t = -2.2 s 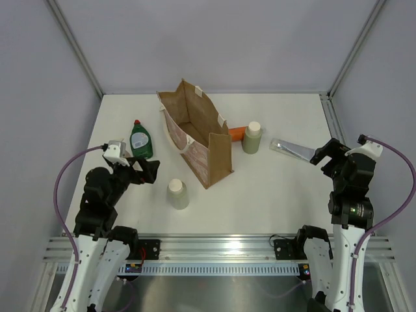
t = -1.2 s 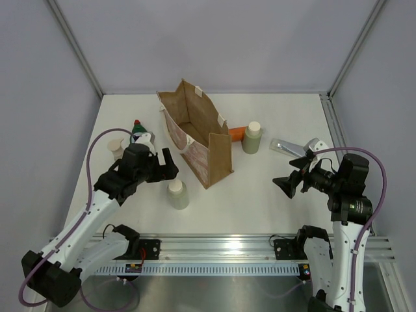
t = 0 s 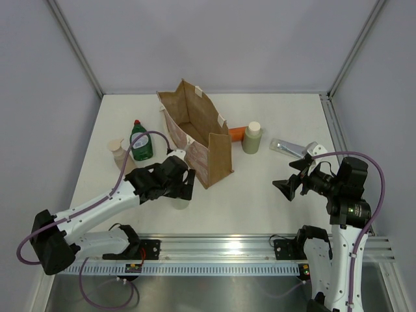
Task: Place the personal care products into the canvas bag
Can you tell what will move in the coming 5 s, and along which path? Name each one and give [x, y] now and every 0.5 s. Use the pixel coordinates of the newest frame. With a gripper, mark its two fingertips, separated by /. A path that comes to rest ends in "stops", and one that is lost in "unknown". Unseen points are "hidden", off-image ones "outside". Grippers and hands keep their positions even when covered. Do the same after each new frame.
pale green bottle with white cap: [177, 194] [177, 194] [177, 196] [182, 187] [189, 171] [183, 119] [197, 129] [200, 137] hidden hidden hidden
robot's left gripper: [167, 188]/[190, 192] [169, 187]/[191, 191] [169, 187]/[187, 191] [172, 184]/[189, 187] [175, 163]/[194, 165] [168, 109]/[186, 103] [188, 119]/[204, 117] [197, 133]/[212, 131] [195, 124]/[215, 125] [151, 129]/[174, 136] [147, 164]/[169, 169]
robot's right gripper: [274, 181]/[289, 163] [274, 181]/[289, 163] [274, 181]/[289, 163] [274, 181]/[290, 164] [274, 181]/[290, 163] [274, 181]/[290, 163] [274, 181]/[290, 163] [274, 181]/[290, 163] [273, 169]/[288, 157] [252, 141]/[271, 135] [243, 133]/[261, 129]

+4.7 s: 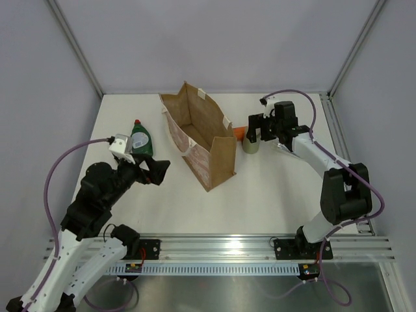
pale green bottle with white cap: [252, 138] [252, 138] [254, 129] [247, 93] [201, 112] [192, 140] hidden [194, 148] [187, 146] stops
robot's left gripper: [147, 154]/[169, 160] [149, 166]/[170, 170] [147, 169]/[168, 172] [145, 172]/[166, 175] [142, 173]/[163, 174] [140, 175]/[160, 175] [127, 186]/[147, 175] [119, 179]/[143, 169] [112, 169]/[134, 160] [116, 159]/[138, 151] [118, 154]/[139, 147]
robot's right gripper: [247, 136]/[266, 131] [242, 135]/[259, 132] [247, 136]/[262, 132] [244, 84]/[260, 75] [189, 107]/[201, 97] [186, 148]/[193, 136] [190, 158]/[199, 142] [224, 130]/[231, 107] [252, 183]/[256, 161] [260, 184]/[265, 162] [262, 182]/[267, 160]

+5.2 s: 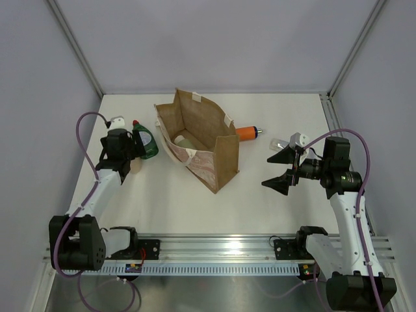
beige pump bottle: [128, 154] [129, 153] [132, 153] [133, 153] [141, 150] [143, 131] [192, 124] [208, 136] [212, 154] [212, 158] [212, 158]
robot's left gripper: [119, 152]/[139, 146] [121, 144]/[142, 142] [127, 142]/[138, 141] [125, 142]/[136, 141] [127, 134]/[137, 131] [128, 107]/[137, 104] [182, 101]/[191, 100] [204, 128]/[212, 128] [197, 135]/[216, 137] [175, 117]/[198, 122] [131, 155]/[156, 157]
robot's right gripper: [262, 182]/[267, 160] [263, 182]/[267, 161] [263, 181]/[268, 160] [263, 181]/[268, 160] [264, 180]/[269, 159] [264, 180]/[269, 159] [265, 180]/[270, 160] [265, 181]/[270, 160] [270, 165]/[283, 151] [284, 160]/[296, 146] [277, 155]/[287, 141]

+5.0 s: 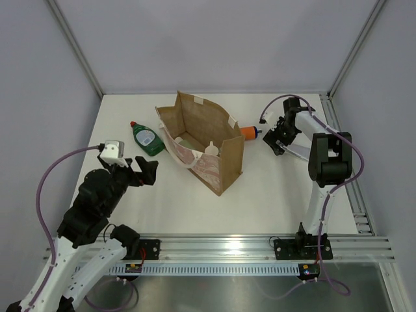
silver tube: [293, 150] [293, 153] [285, 150] [246, 113] [201, 121] [202, 145] [199, 140] stops
dark green bottle with red cap: [147, 139] [147, 139] [147, 139] [147, 139] [147, 139] [147, 139] [147, 139] [147, 139] [148, 141] [151, 152] [154, 153]
robot's left gripper: [132, 158]/[157, 160] [133, 171]/[156, 171] [142, 180]/[163, 178] [142, 182]/[163, 178] [140, 181]/[162, 176] [138, 165]/[156, 151] [134, 151]/[149, 136] [137, 147]/[153, 135] [140, 150]/[156, 141] [145, 159]/[160, 149] [150, 160]/[161, 152]
robot's right gripper: [276, 154]/[286, 141] [279, 154]/[285, 146] [275, 149]/[281, 144] [230, 101]/[234, 91] [192, 119]/[197, 112] [205, 136]/[214, 120] [253, 164]/[261, 146] [262, 176]/[269, 159] [263, 175]/[269, 158] stops

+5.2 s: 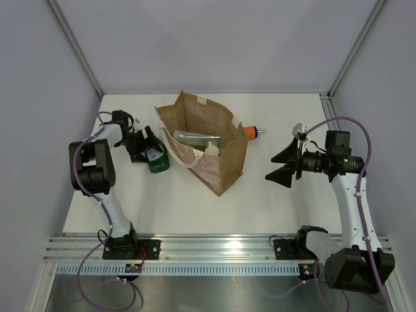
dark green bottle with red cap: [155, 154] [155, 154] [158, 159] [166, 177] [173, 194] [173, 196] [173, 195] [174, 191] [173, 187] [171, 185] [170, 186]
robot's left gripper: [148, 161]/[162, 151] [143, 145]/[159, 134] [153, 147]/[158, 144] [158, 170]/[163, 165] [164, 186]/[169, 180] [165, 187]/[169, 181] [166, 186]/[170, 179] [166, 184]/[169, 178] [165, 181]/[167, 174] [167, 176]/[169, 171] [142, 180]/[154, 168]
robot's right gripper: [266, 176]/[271, 160] [266, 176]/[271, 160] [266, 175]/[271, 160] [264, 184]/[265, 165] [226, 217]/[220, 193] [170, 214]/[177, 191] [173, 204]/[182, 183] [174, 197]/[184, 178] [177, 190]/[183, 176] [176, 187]/[178, 182] [169, 189]/[170, 183]

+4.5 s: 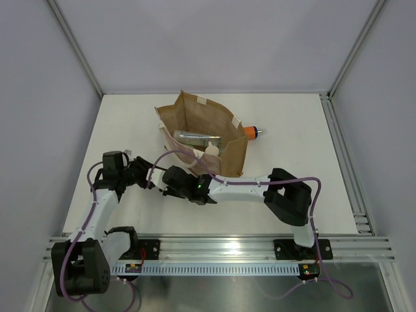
dark green bottle with red cap: [171, 185] [170, 187] [168, 189] [175, 191] [176, 191] [184, 198] [199, 209] [200, 200] [193, 151] [204, 110] [207, 131]
robot's left gripper: [167, 177]/[168, 171] [140, 180]/[152, 169] [124, 190]/[141, 176] [130, 194]/[144, 176] [129, 191]/[143, 173] [125, 182]/[138, 164] [128, 184]/[141, 166] [134, 180]/[146, 163] [148, 185]/[158, 171] [150, 180]/[160, 168] [149, 174]/[161, 166]
robot's right gripper: [176, 187]/[177, 183] [168, 190]/[170, 183] [166, 195]/[167, 186] [180, 201]/[181, 180] [183, 195]/[185, 174] [185, 203]/[185, 191] [197, 217]/[196, 206] [196, 210]/[194, 201] [185, 164]/[185, 155] [196, 105]/[202, 99] [205, 140]/[212, 131]

